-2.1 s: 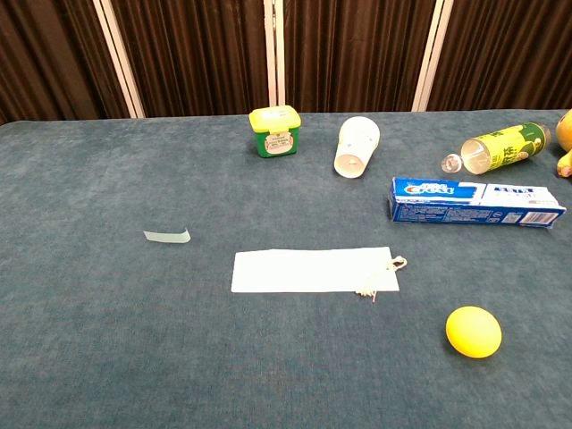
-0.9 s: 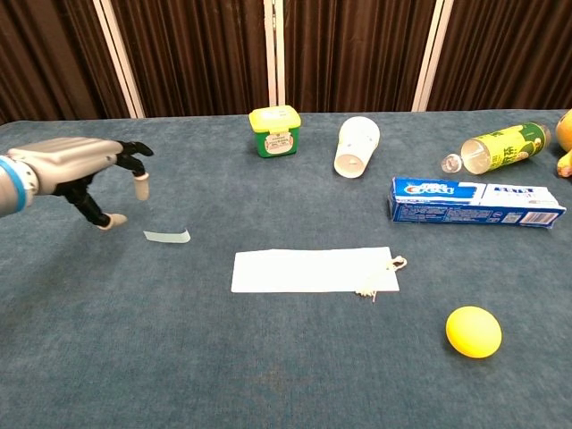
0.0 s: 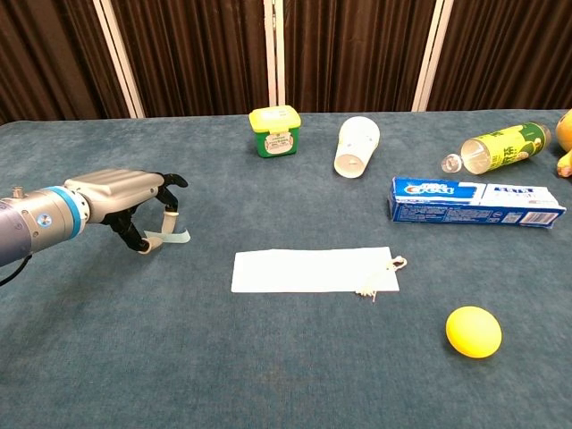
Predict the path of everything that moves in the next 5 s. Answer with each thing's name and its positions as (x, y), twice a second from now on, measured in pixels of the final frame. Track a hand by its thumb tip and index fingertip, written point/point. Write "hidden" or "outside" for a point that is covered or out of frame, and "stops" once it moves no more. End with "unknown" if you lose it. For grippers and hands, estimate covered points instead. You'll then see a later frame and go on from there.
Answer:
light blue sticky note: (167, 236) (184, 235) (255, 228) (289, 248) (289, 252) (289, 252) (289, 252) (289, 252) (289, 252) (289, 253) (284, 256)
left robot hand: (160, 240)/(166, 235) (175, 235)/(179, 233) (246, 228)/(250, 225) (280, 246)/(286, 239) (252, 252)/(281, 213) outside outside outside outside outside outside
right robot hand: outside outside outside outside outside outside (526, 170)/(463, 147) (408, 202)/(357, 197) (366, 235)/(326, 239) (349, 243)/(312, 251) (332, 254)/(296, 264)

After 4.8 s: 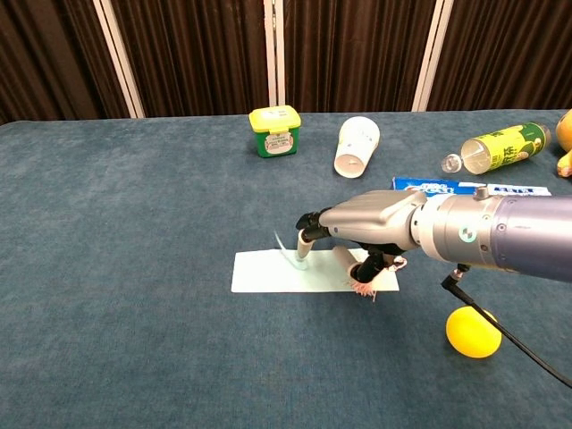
light blue sticky note: (289, 254) (275, 261) (263, 281) (261, 285) (265, 282) (277, 275) stops
right robot hand: (337, 248)/(300, 258) (323, 265)/(286, 274) (311, 267)/(275, 273) (309, 273)/(272, 279) (318, 276)/(282, 282) (328, 275)/(294, 281) (329, 279)/(295, 283) (329, 274)/(297, 282) (328, 273)/(297, 281) (333, 274)/(302, 282) (334, 248)/(299, 256)

